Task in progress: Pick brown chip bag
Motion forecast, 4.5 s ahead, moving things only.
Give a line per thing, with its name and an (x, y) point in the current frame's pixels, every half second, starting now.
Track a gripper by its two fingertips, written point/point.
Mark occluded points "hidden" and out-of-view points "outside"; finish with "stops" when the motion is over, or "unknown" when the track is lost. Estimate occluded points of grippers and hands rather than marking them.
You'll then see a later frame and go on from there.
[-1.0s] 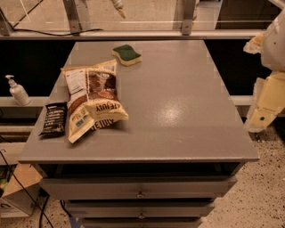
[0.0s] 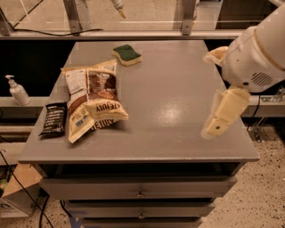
brown chip bag: (93, 98) (93, 98) (93, 98) (93, 98) (93, 98) (92, 98) (91, 100) (93, 94) (98, 79) (104, 61)
robot gripper: (204, 59)/(205, 136) (193, 57)/(191, 133) (180, 61)/(175, 131) (152, 67)/(145, 132) (124, 72)/(116, 134) (104, 80)/(95, 131) (97, 91)/(90, 121) (97, 88)/(93, 110) (105, 72)/(98, 90) (111, 50)/(105, 69)

